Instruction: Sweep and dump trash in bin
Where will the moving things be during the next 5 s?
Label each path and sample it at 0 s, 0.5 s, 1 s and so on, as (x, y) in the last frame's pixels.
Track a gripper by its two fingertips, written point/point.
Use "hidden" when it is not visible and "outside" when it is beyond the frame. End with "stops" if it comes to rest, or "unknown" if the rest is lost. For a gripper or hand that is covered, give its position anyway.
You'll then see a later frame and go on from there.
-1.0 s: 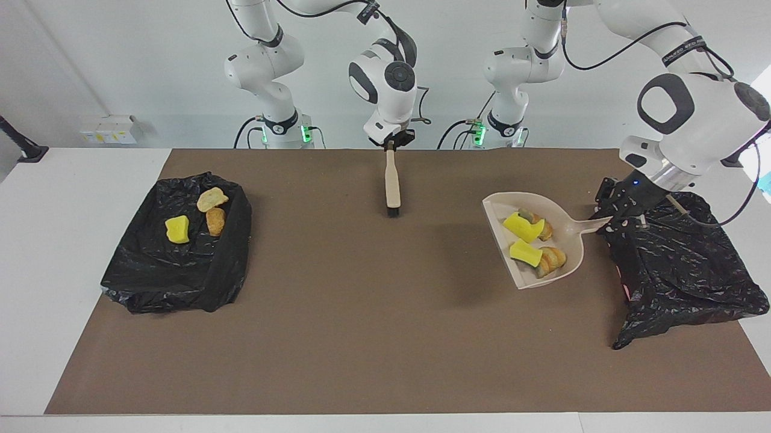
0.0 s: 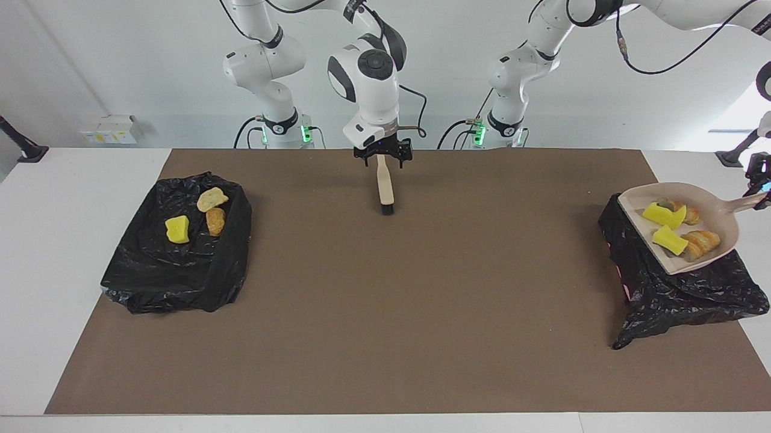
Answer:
beige dustpan: (684, 226) (724, 231) (743, 216) (742, 208) (707, 212) (627, 228) (568, 240) (492, 254) (434, 271) (413, 284) (400, 295)
yellow sponge piece: (664, 215) (685, 229) (649, 229) (643, 224) (644, 226) hidden (644, 226) stops
yellow sponge piece: (670, 241) (693, 256) (681, 267) stops
striped croissant: (700, 243) (727, 257) (718, 279) stops
small bread piece: (684, 214) (701, 218) (647, 221) (642, 221) (643, 220) hidden (643, 220) stops
robot's left gripper: outside outside outside outside (745, 159)/(758, 168) (648, 176)/(660, 183) (562, 186)/(574, 191) (482, 197)/(495, 201) (422, 222)/(433, 223) (389, 240)/(400, 240) (404, 244)/(438, 240)
robot's right gripper: (356, 172)/(389, 175) (326, 168)/(363, 171) (236, 160)/(277, 162) (173, 137)/(215, 141) stops

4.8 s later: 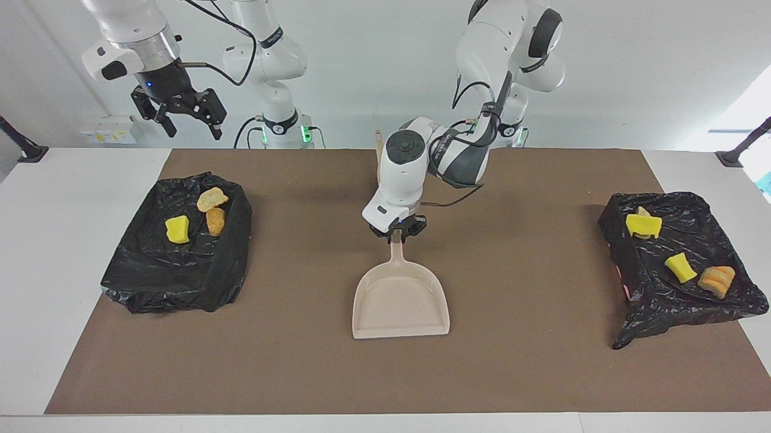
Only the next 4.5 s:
robot's left gripper: (392, 244)/(418, 242) (443, 248)/(480, 245) (518, 233)/(559, 234) (579, 204)/(621, 208) (596, 174)/(638, 177) stops

